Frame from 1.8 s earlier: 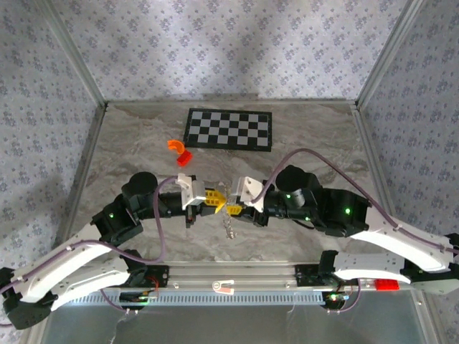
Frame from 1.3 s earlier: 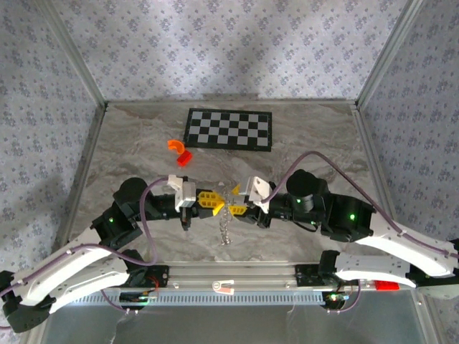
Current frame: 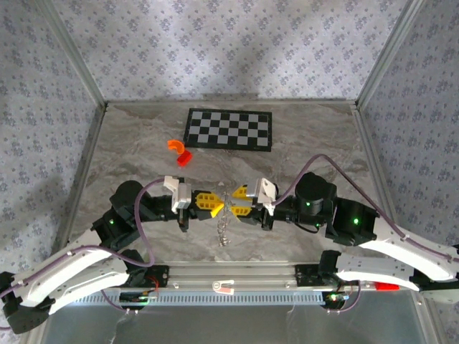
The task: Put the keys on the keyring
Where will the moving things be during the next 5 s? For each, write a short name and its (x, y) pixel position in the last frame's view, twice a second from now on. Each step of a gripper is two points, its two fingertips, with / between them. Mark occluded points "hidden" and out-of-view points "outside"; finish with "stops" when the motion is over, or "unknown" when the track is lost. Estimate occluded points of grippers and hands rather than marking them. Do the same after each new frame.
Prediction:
robot's right gripper: (230, 208)/(233, 197) (227, 207)/(228, 200) (226, 204)/(226, 203) (230, 198)/(230, 198) (229, 203)/(229, 203) (230, 201)/(230, 201) (229, 200)/(229, 199) (227, 203)/(229, 196) (228, 203)/(230, 195) (227, 204)/(228, 196) (227, 201)/(228, 200)

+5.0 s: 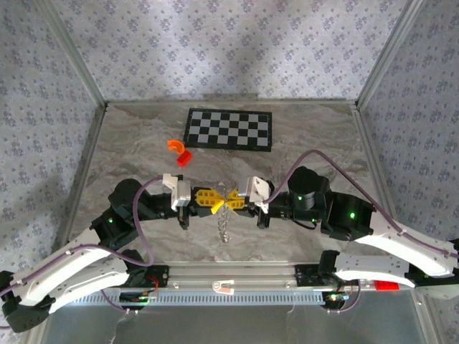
robot's left gripper: (223, 199)/(223, 199) (217, 199)/(218, 205) (217, 200)/(218, 208) (221, 200)/(222, 206) stops
robot's right gripper: (227, 201)/(228, 200) (233, 199)/(233, 198) (229, 204)/(229, 204) (228, 207)/(229, 206) (228, 207)/(229, 206) (228, 209)/(231, 195) (236, 205)/(238, 195) (234, 206)/(237, 194) (233, 205)/(234, 199) (234, 203)/(234, 202) (234, 204)/(234, 204)

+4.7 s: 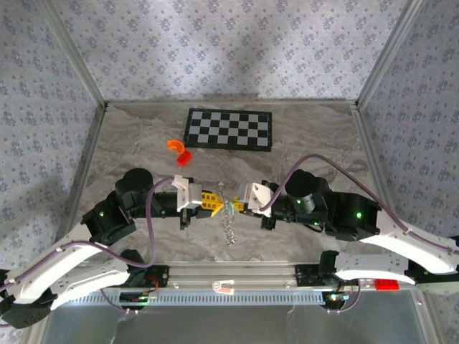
metal keyring disc with small rings: (227, 216) (227, 218) (224, 219) (225, 218) (228, 219) (227, 220) (227, 219) (231, 218) (234, 217) (247, 214) (257, 211)
robot's left gripper: (223, 203)/(223, 203) (222, 203)/(222, 203) (224, 203)/(224, 203) (223, 203)/(223, 203) (223, 203)/(223, 203) (223, 207)/(223, 207) (223, 207)/(223, 207) (224, 207)/(224, 207) (216, 196)/(217, 200) (214, 197)/(215, 203) (212, 195)/(214, 201)
robot's right gripper: (234, 203)/(234, 203) (233, 204)/(233, 204) (228, 207)/(228, 207) (228, 211)/(229, 206) (235, 211)/(238, 200) (230, 212)/(232, 202) (229, 210)/(230, 205) (230, 207)/(230, 207) (231, 202)/(231, 202) (232, 201)/(232, 201) (246, 188)/(252, 178)

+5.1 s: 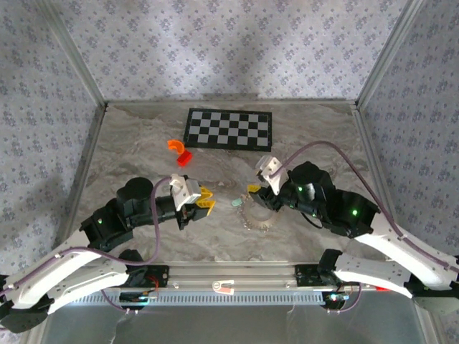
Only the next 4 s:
robot's left gripper: (211, 194)/(214, 201) (204, 186)/(216, 201) (164, 178)/(190, 183) (124, 188)/(152, 181) (111, 185)/(138, 176) (113, 184)/(138, 175) (115, 173)/(141, 166) (117, 170)/(142, 163) (122, 169)/(147, 163)
robot's right gripper: (249, 186)/(258, 175) (263, 195)/(281, 185) (294, 186)/(321, 186) (313, 183)/(339, 188) (316, 184)/(342, 189) (312, 177)/(337, 180) (312, 167)/(337, 170) (311, 168)/(336, 171) (313, 161)/(338, 165)

